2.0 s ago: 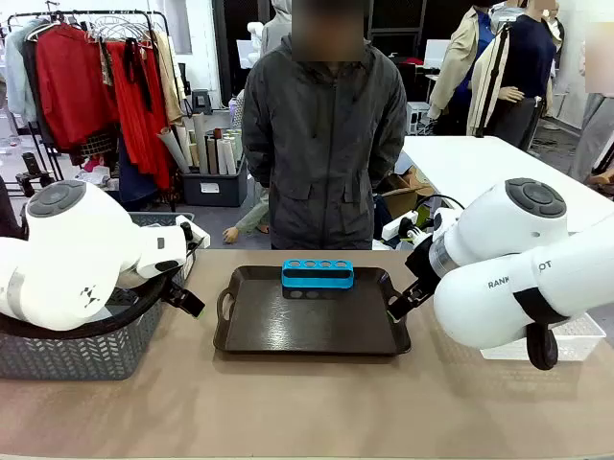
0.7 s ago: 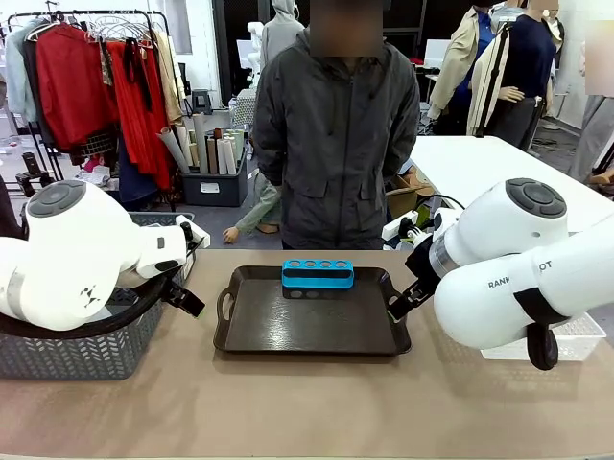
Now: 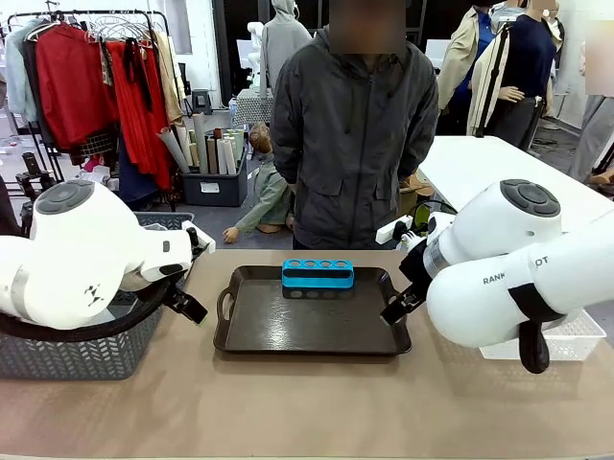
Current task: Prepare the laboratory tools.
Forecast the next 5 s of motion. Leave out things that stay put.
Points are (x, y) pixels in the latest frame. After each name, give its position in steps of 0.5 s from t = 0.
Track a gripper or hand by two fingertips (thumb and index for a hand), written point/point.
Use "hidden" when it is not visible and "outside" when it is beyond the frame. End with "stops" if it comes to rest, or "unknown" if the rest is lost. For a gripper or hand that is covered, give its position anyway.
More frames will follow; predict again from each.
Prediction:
hand on the left: outside outside outside outside (271, 255)/(265, 263) (279, 257)/(273, 266) stops
hand on the right: outside outside outside outside (393, 259)/(399, 268) (394, 260)/(400, 269) (416, 254)/(423, 261) (442, 245)/(452, 250) (469, 237)/(481, 239) (489, 277)/(503, 288) (488, 287)/(504, 299)
robot's left gripper: (200, 320)/(171, 300) (219, 313)/(194, 291) (223, 265)/(203, 242) (221, 226)/(203, 205) (217, 213)/(198, 194) (217, 214)/(199, 194) (217, 214)/(198, 194) (217, 214)/(198, 194) (205, 208)/(182, 191) (158, 204)/(127, 194) (155, 209)/(122, 205)
robot's right gripper: (407, 291)/(377, 311) (394, 278)/(365, 297) (403, 231)/(378, 248) (417, 195)/(394, 210) (422, 178)/(399, 192) stops

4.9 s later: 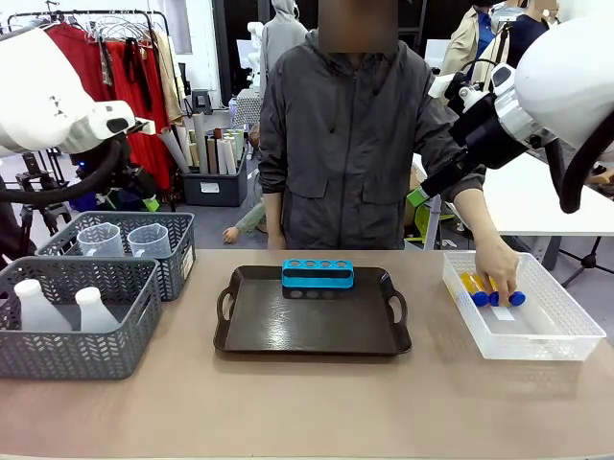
yellow test tube with blue cap: (487, 287) (497, 272) (462, 196) (398, 149) (366, 116) (344, 80) (336, 39) (336, 28) (339, 32) (348, 46) (346, 99)
clear plastic measuring cup: (151, 248) (151, 248) (151, 248) (151, 248) (151, 248) (151, 248) (152, 247) (153, 246) (150, 213) (178, 181) (217, 186)
hand on the right: (487, 290)/(503, 303) (490, 275)/(511, 282) (471, 176)/(481, 190) (404, 137)/(398, 129) (367, 99)/(360, 92) (343, 60)/(336, 53) (341, 18)/(331, 11) (341, 7)/(331, 1) (345, 10)/(333, 3) (349, 19)/(340, 11) (346, 76)/(339, 70)
robot's left gripper: (154, 210)/(121, 205) (158, 209)/(125, 204) (158, 222)/(125, 217) (160, 235)/(127, 234) (165, 250)/(131, 250) (166, 258)/(132, 259) (157, 262)/(136, 260) (149, 261)/(143, 261) (140, 234)/(135, 233) (155, 193)/(150, 191) (199, 201)/(195, 198)

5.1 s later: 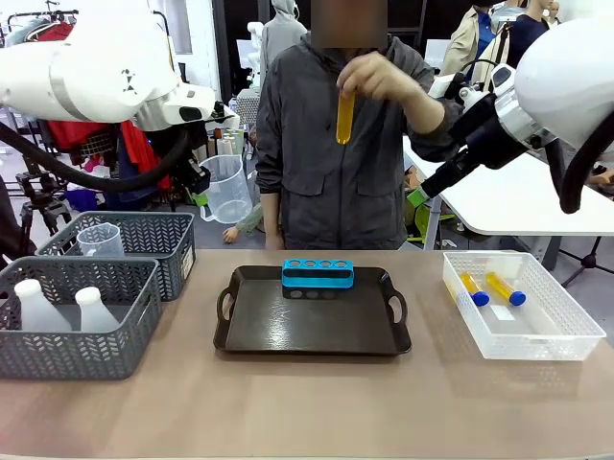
yellow test tube with blue cap: (345, 112) (344, 170) (342, 228) (342, 257) (342, 264) stops
yellow test tube with blue cap: (474, 288) (474, 288) (474, 288) (474, 288) (474, 288) (474, 288) (474, 288) (474, 288) (477, 286) (454, 245) (391, 160)
clear plastic measuring cup: (224, 189) (246, 203) (272, 218) (263, 209) (260, 205) (273, 211) (307, 225) (336, 244) (346, 266) (350, 285) (350, 291)
hand on the left: (280, 256)/(273, 265) outside outside (284, 248)/(277, 258) (293, 247)/(287, 257) (298, 246)/(293, 256) outside (289, 249)/(282, 259) stops
hand on the right: (345, 90)/(339, 84) (345, 152)/(338, 149) (345, 214)/(337, 214) (345, 241)/(336, 243) (379, 214)/(368, 211) (408, 246)/(414, 254) (409, 236)/(419, 245) (436, 244)/(450, 254) (475, 284)/(494, 292) (453, 245)/(466, 244) (394, 156)/(388, 141)
robot's left gripper: (204, 204)/(200, 201) (206, 207)/(203, 204) (248, 231)/(245, 227) (241, 222)/(238, 219) (236, 218)/(233, 215) (240, 221)/(238, 218) (286, 229)/(284, 225) (308, 243)/(308, 239) (322, 268)/(322, 264) (325, 283)/(326, 280) (323, 291)/(325, 281)

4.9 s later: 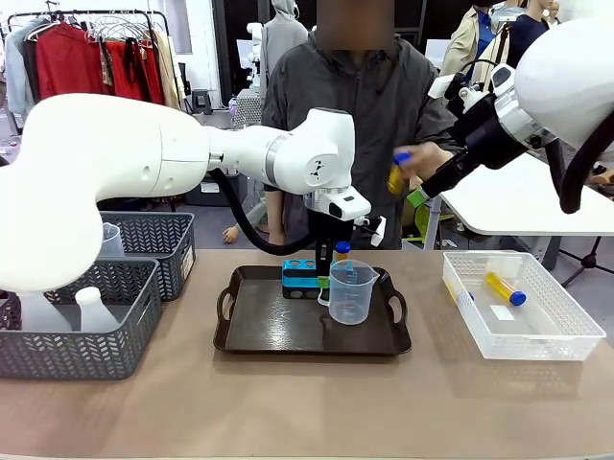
yellow test tube with blue cap: (398, 172) (364, 110) (356, 46) (351, 18) (351, 10) (351, 29) (337, 123) (326, 226) (328, 261) stops
hand on the left: (284, 249)/(277, 259) (286, 249)/(279, 259) (286, 251)/(279, 261) (285, 254)/(278, 263) (283, 254)/(277, 264) (283, 253)/(276, 262) (284, 249)/(277, 259) (286, 242)/(280, 253) (295, 237)/(291, 248) (298, 236)/(295, 248) (299, 242)/(294, 253)
hand on the right: (403, 168)/(395, 153) (359, 109)/(359, 92) (352, 38)/(350, 21) (351, 7)/(346, 1) (354, 1)/(349, 0) (351, 17)/(347, 4) (337, 109)/(332, 95) (328, 211)/(319, 210) (335, 244)/(324, 248) (380, 213)/(368, 202) (401, 237)/(402, 240)
robot's left gripper: (324, 289)/(326, 282) (322, 287)/(325, 269) (317, 277)/(320, 254) (311, 271)/(313, 246) (312, 273)/(314, 249) (281, 252)/(279, 227) (207, 250)/(193, 226) (134, 276)/(107, 259) (123, 281)/(94, 264) (118, 278)/(90, 261) (79, 259)/(44, 251)

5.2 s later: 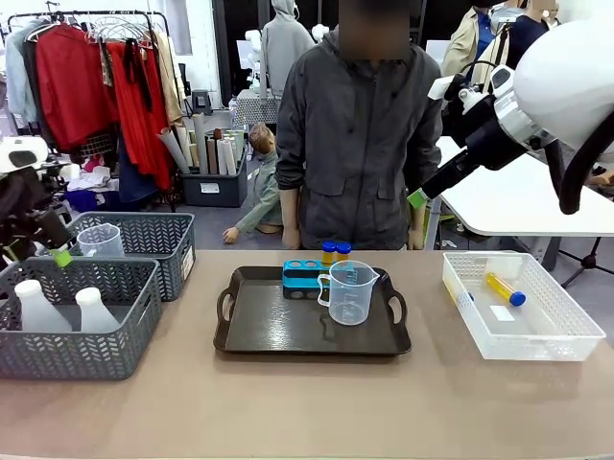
yellow test tube with blue cap: (505, 288) (505, 288) (505, 286) (476, 252) (403, 179) (342, 108) (327, 52) (331, 11) (337, 2) (330, 40) (324, 79)
translucent white conical flask: (41, 315) (41, 315) (41, 315) (41, 312) (39, 303) (42, 279) (61, 193) (143, 171) (189, 169) (209, 180) (229, 191)
hand on the left: (299, 244)/(294, 255) (293, 242)/(287, 253) (288, 241)/(282, 251) (285, 243)/(279, 253) (284, 248)/(278, 258) (283, 253)/(276, 262) (280, 256)/(273, 265) (280, 258)/(273, 267) (280, 258)/(273, 267) (281, 255)/(274, 265) (281, 253)/(274, 263)
hand on the right: (410, 247)/(415, 255) (455, 251)/(469, 262) (499, 284)/(526, 289) (472, 254)/(492, 253) (401, 178)/(411, 169) (341, 103)/(342, 89) (326, 31)/(318, 19) (336, 1)/(326, 0) outside outside (328, 54)/(319, 47)
robot's left gripper: (64, 263)/(27, 259) (44, 281)/(5, 275) (45, 292)/(6, 288) (44, 300)/(20, 297) (42, 299)/(25, 297) (33, 265)/(16, 261) (54, 177)/(38, 168) (142, 151)/(132, 139) (185, 150)/(179, 138) (187, 151)/(181, 139) (226, 171)/(222, 159)

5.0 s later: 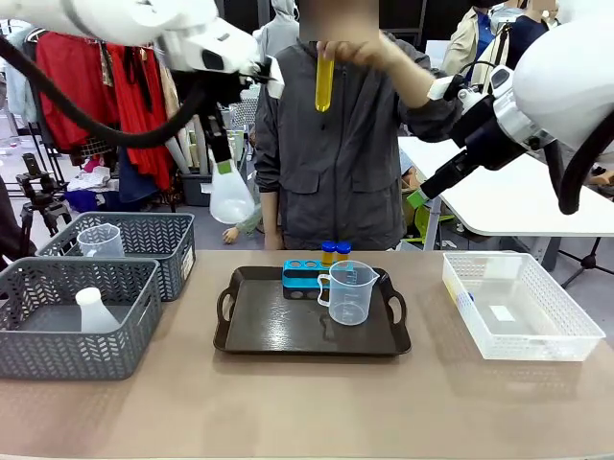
yellow test tube with blue cap: (324, 79) (319, 143) (313, 207) (310, 257) (311, 264) stops
yellow test tube with blue cap: (459, 291) (459, 291) (459, 291) (459, 291) (459, 291) (459, 291) (459, 291) (462, 291) (466, 290) (479, 285) (474, 254)
translucent white conical flask: (229, 191) (246, 204) (262, 217) (266, 221) (265, 222) (268, 231) (277, 252) (282, 267) (286, 281) (287, 286) (287, 290)
hand on the left: (281, 253)/(274, 263) outside outside outside outside (296, 246)/(290, 255) (296, 246)/(291, 256) (292, 247)/(286, 256) (286, 247)/(279, 257) (283, 248)/(277, 258) (281, 249)/(275, 259)
hand on the right: (328, 54)/(319, 47) (322, 123)/(313, 120) (316, 193)/(307, 193) (314, 237)/(306, 238) (356, 233)/(355, 233) (411, 245)/(417, 254) (411, 244)/(417, 253) (432, 260)/(443, 269) (456, 279)/(474, 290) (472, 283)/(497, 288) (463, 252)/(489, 254)
robot's left gripper: (226, 171)/(222, 159) (263, 202)/(262, 191) (277, 219)/(276, 209) (264, 203)/(263, 193) (265, 206)/(264, 195) (260, 213)/(260, 202) (275, 234)/(276, 225) (284, 258)/(285, 250) (289, 267)/(291, 259) (289, 272)/(290, 264) (287, 276)/(290, 262)

